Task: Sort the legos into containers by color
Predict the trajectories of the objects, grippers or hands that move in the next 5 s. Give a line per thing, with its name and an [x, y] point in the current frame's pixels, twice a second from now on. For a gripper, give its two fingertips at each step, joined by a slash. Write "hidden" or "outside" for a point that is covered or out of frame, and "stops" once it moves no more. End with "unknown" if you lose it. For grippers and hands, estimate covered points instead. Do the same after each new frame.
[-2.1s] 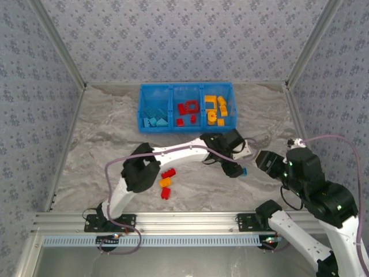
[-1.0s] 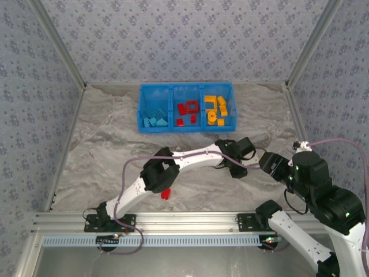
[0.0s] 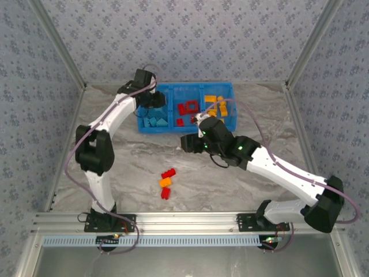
long red lego brick: [168, 173] [168, 173] [168, 173] [168, 173] [168, 173] [168, 173] [166, 173] [163, 172] [160, 170] [157, 167] [166, 149]
robot's left gripper: [158, 103]/[163, 102] [160, 99]/[165, 97] [157, 107]/[166, 102] [150, 92]/[161, 86] [143, 140]/[155, 138] [138, 170]/[149, 168] [138, 170]/[150, 168] [138, 169]/[150, 167] [139, 168]/[150, 166] [138, 168]/[150, 166] [131, 168]/[144, 164]
robot's right gripper: [183, 140]/[195, 137] [142, 140]/[155, 130] [144, 139]/[158, 129] [169, 140]/[182, 130] [181, 171]/[190, 156] [178, 180]/[180, 164] [171, 175]/[171, 161] [167, 173]/[167, 165] [164, 172]/[164, 163] [160, 169]/[160, 166] [166, 163]/[167, 160]

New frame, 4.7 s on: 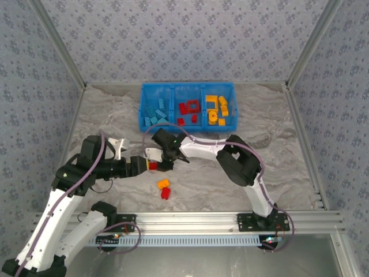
long red lego brick: [156, 166] [172, 138] hidden hidden hidden [187, 121] stops
robot's left gripper: [136, 168]/[148, 165] [129, 167]/[142, 163] [137, 138]/[150, 134] [150, 135]/[164, 133] [151, 136]/[166, 134] [147, 143]/[163, 141] [151, 187]/[166, 189] [158, 196]/[173, 199] [163, 195]/[170, 197] [173, 166]/[179, 166] [184, 111]/[190, 111]
robot's right gripper: [160, 168]/[160, 164] [170, 150]/[171, 147] [188, 115]/[191, 114] [190, 120]/[194, 119] [188, 122]/[194, 121] [184, 116]/[192, 114] [179, 150]/[189, 143] [189, 183]/[199, 173] [196, 188]/[205, 179] [197, 182]/[208, 172] [200, 144]/[216, 138]

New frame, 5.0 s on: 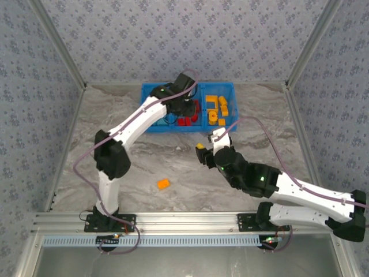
robot's left gripper: [184, 111]/[190, 111] [184, 108]/[189, 108] [180, 114]/[185, 115] [179, 112]/[189, 113] [157, 101]/[171, 100] [130, 162]/[143, 160] [121, 176]/[134, 173] [121, 177]/[134, 174] [122, 178]/[134, 175] [151, 158]/[163, 156] [178, 135]/[190, 134]
robot's right gripper: [200, 144]/[216, 138] [201, 140]/[218, 135] [203, 141]/[220, 137] [203, 143]/[219, 139] [186, 162]/[199, 154] [168, 193]/[175, 172] [161, 186]/[165, 168] [162, 180]/[165, 170] [164, 179]/[167, 174] [195, 134]/[201, 130] [217, 114]/[223, 113]

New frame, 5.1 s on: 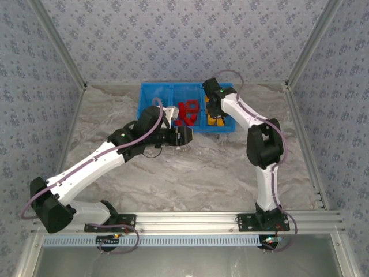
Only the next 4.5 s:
robot's left gripper: [180, 135]/[191, 135] [182, 135]/[194, 135] [181, 135]/[193, 134] [169, 136]/[181, 136] [136, 149]/[151, 146] [110, 146]/[132, 138] [94, 147]/[114, 141] [101, 136]/[120, 133] [103, 137]/[123, 134] [102, 133]/[121, 130]
robot's right gripper: [218, 114]/[224, 113] [223, 116]/[228, 114] [219, 116]/[227, 112] [227, 108]/[239, 106] [244, 148]/[268, 150] [252, 137]/[276, 142] [258, 140]/[279, 146] [254, 134]/[273, 138] [249, 134]/[269, 136] [249, 131]/[269, 133]

